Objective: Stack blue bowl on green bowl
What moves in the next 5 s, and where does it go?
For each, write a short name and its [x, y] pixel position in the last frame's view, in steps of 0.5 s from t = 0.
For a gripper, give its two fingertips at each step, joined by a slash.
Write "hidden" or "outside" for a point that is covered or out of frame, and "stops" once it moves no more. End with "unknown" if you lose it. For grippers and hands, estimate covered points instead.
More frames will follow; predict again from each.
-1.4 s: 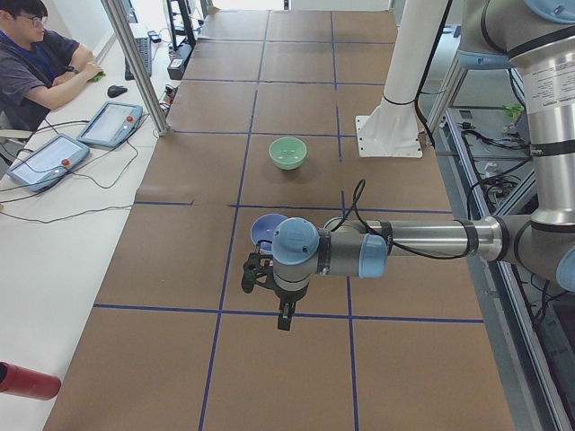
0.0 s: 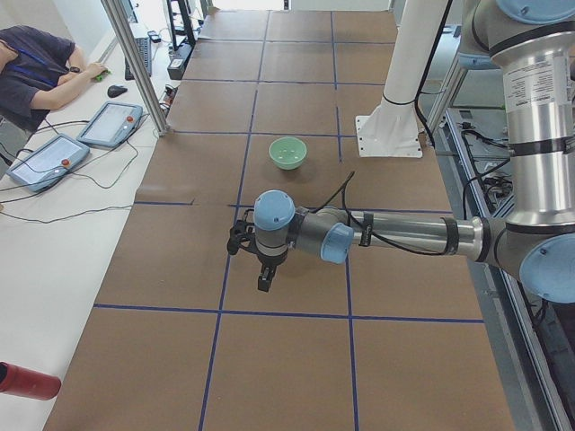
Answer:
blue bowl: hidden [271, 233] [271, 233] [271, 233] [272, 205] [273, 173] [276, 153] [281, 151] [286, 149] stops
robot gripper: [262, 291]/[268, 281] [273, 269]/[277, 260] [277, 265]/[278, 254] [278, 257]/[278, 253] [282, 225]/[282, 221] [287, 189]/[285, 186] [291, 165]/[289, 163] [294, 161]/[294, 158] [298, 157]/[298, 154] [292, 159]/[294, 155] [285, 163]/[287, 157]

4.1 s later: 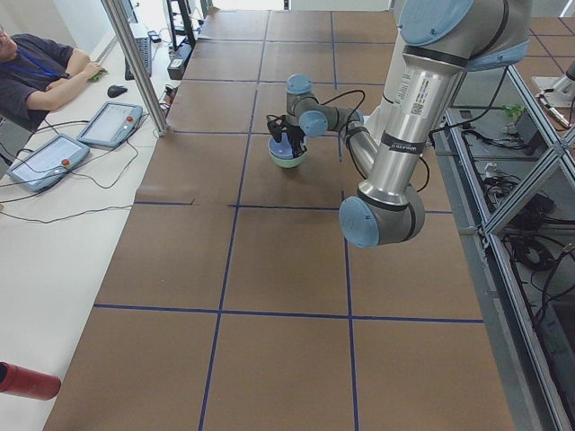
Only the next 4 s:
robot gripper: [298, 156]/[299, 154] [291, 160]/[293, 156] [284, 163]/[286, 158] [264, 187]/[267, 179] [244, 229]/[248, 220] [254, 266]/[258, 256] [263, 302]/[268, 291] [271, 329]/[276, 318] [273, 328]/[279, 317]

